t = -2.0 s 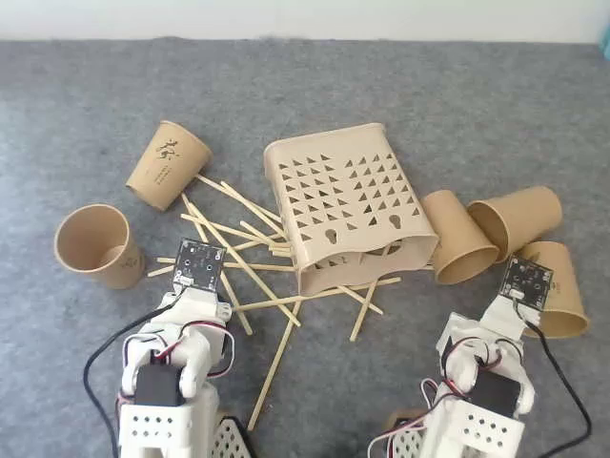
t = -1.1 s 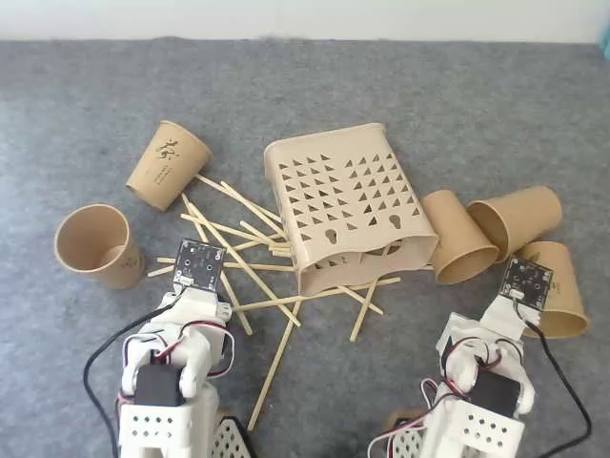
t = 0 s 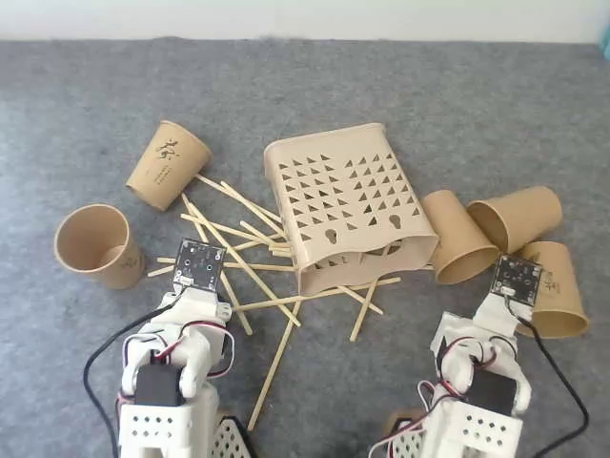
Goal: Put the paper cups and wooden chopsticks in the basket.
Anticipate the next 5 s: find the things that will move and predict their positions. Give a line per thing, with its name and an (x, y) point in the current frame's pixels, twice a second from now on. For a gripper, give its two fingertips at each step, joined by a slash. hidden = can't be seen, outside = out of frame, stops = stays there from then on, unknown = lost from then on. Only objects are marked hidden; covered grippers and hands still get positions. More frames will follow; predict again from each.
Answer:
beige plastic basket: (347, 205) (347, 205) (347, 205) (347, 205) (347, 205) (343, 201) (343, 201) (342, 200) (346, 194) (348, 183) (338, 158)
wooden chopstick: (379, 267) (379, 267) (379, 267) (379, 267) (379, 267) (376, 265) (376, 265) (375, 264) (387, 268) (399, 273) (399, 273)
left gripper: (198, 298)/(206, 299) (198, 286)/(208, 288) (221, 269)/(256, 276) (256, 252)/(311, 275) (272, 239)/(328, 265) (273, 239)/(324, 265) (267, 237)/(320, 262) (272, 230)/(313, 250) (274, 212)/(301, 223) (274, 189)/(287, 191) (265, 152)/(275, 153)
right gripper: (483, 322)/(475, 319) (498, 309)/(489, 305) (496, 296)/(483, 293) stops

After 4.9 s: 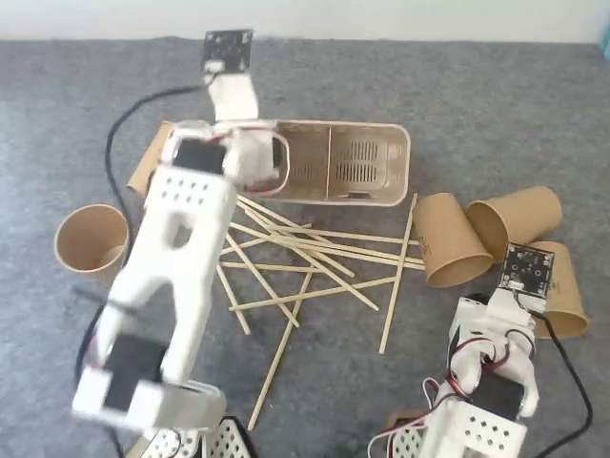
beige plastic basket: (337, 164) (338, 135) (340, 134) (340, 134) (334, 140) (329, 144) stops
left gripper: (265, 162)/(274, 163) (267, 113)/(276, 113) (268, 113)/(278, 112) (269, 115)/(279, 114) (262, 116)/(279, 116) (237, 112)/(284, 111) (202, 105)/(294, 101) (142, 173)/(230, 160) (117, 238)/(199, 221) (123, 257)/(201, 242) (129, 262)/(205, 249)
right gripper: (495, 296)/(481, 293) (495, 298)/(481, 295) (495, 296)/(481, 293) (495, 296)/(481, 293) (495, 296)/(481, 293) (495, 296)/(481, 293) (495, 296)/(481, 293) (535, 302)/(523, 296) (576, 328)/(557, 319) (596, 326)/(561, 317) (608, 309)/(562, 305)

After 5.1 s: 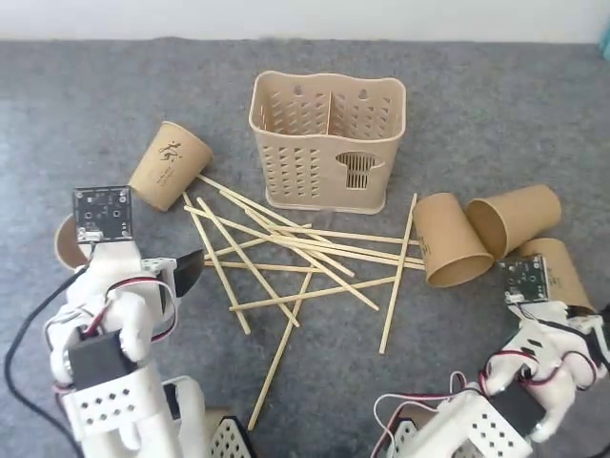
brown paper cup: (557, 284) (547, 277) (543, 274) (544, 264) (545, 254) (549, 242) (554, 230) (555, 227) (553, 226) (514, 184) (466, 133)
brown paper cup: (513, 219) (510, 214) (496, 195) (491, 186) (486, 177) stops
left gripper: (129, 262)/(205, 249) (129, 262)/(205, 249) (129, 262)/(205, 249) (129, 262)/(205, 249) (129, 262)/(205, 248) (129, 263)/(205, 249) (130, 264)/(206, 251) (129, 263)/(205, 249) (116, 248)/(196, 231) (87, 257)/(163, 234) (54, 273)/(125, 245)
right gripper: (608, 303)/(562, 302) (593, 277)/(555, 284) (576, 277)/(564, 277) (578, 266)/(567, 265) (580, 254)/(571, 253) (585, 244)/(575, 242) (590, 234)/(580, 231) (589, 232)/(580, 229) (589, 233)/(579, 230) (554, 194)/(544, 191) (509, 145)/(499, 143)

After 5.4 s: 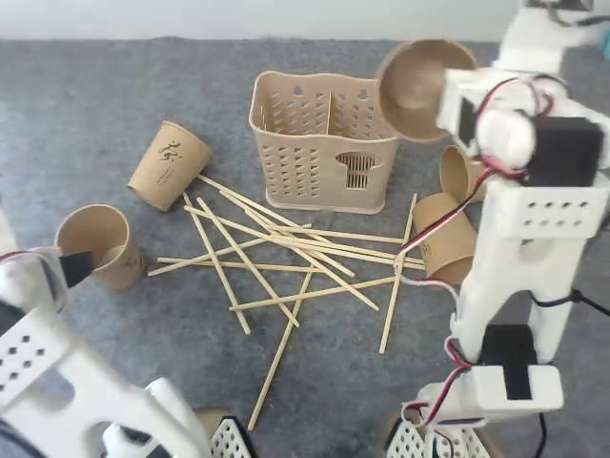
brown paper cup: (428, 93) (401, 98) (373, 104) (361, 123) stops
brown paper cup: (99, 246) (99, 246) (99, 246) (99, 246) (99, 246) (99, 246) (99, 246) (101, 245) (105, 233) (85, 198) (175, 123)
left gripper: (29, 286)/(94, 253) (29, 290)/(96, 259) (30, 293)/(97, 265) (36, 292)/(105, 268) (61, 276)/(132, 254) (96, 244)/(167, 226) (104, 243)/(173, 227) (118, 243)/(172, 235) (129, 232)/(137, 231) (110, 199)/(119, 198) (199, 134)/(207, 135)
right gripper: (474, 105)/(463, 104) (445, 107)/(435, 107) (416, 109)/(407, 109) (460, 123)/(413, 120) (536, 189)/(481, 185) (560, 250)/(517, 241) (543, 294)/(501, 284) (540, 311)/(500, 300) (536, 313)/(496, 302) stops

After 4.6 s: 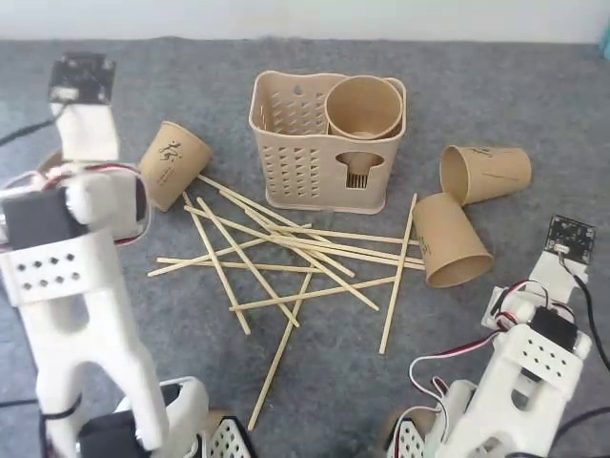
brown paper cup: (451, 241) (451, 241) (451, 241) (451, 241) (451, 241) (451, 241) (451, 241) (451, 241) (450, 241) (447, 240) (441, 233)
brown paper cup: (81, 191) (199, 106) (290, 73) (339, 69) (353, 81) (361, 111) (362, 118) stops
left gripper: (107, 193)/(115, 192) (222, 119)/(230, 121) (314, 93)/(322, 95) (362, 94)/(369, 97) (371, 101)/(379, 106) (360, 74)/(414, 88) (278, 81)/(348, 111) (196, 137)/(266, 158) (126, 218)/(192, 213) (121, 238)/(182, 231) (124, 240)/(185, 234)
right gripper: (536, 313)/(496, 302) (535, 314)/(495, 302) (535, 314)/(495, 302) (535, 314)/(495, 302) (535, 314)/(495, 302) (534, 314)/(494, 302) (540, 307)/(499, 298) (536, 287)/(491, 285) (525, 259)/(475, 268) (493, 252)/(472, 257) (479, 241)/(468, 242)

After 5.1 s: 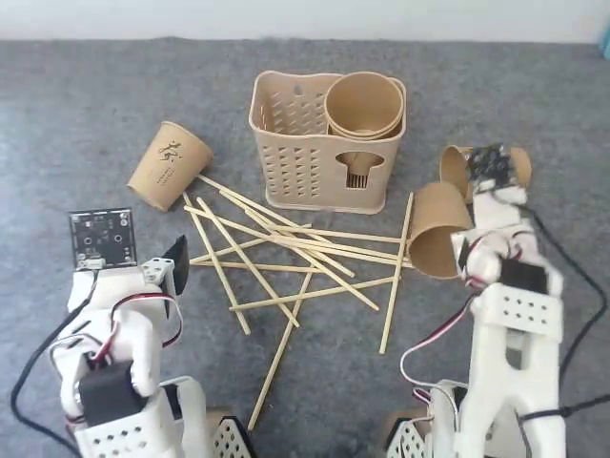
brown paper cup: (440, 232) (458, 204) (458, 149) (388, 102) (364, 106) (367, 99) (367, 97) (367, 97) (367, 97) (366, 100) (362, 113)
right gripper: (477, 239)/(467, 239) (498, 205)/(488, 203) (504, 149)/(494, 148) (439, 104)/(429, 105) (411, 109)/(401, 110) (423, 107)/(406, 108) (467, 119)/(419, 121) (438, 181)/(395, 191) (415, 161)/(373, 169) (407, 136)/(366, 137) (419, 116)/(379, 113)

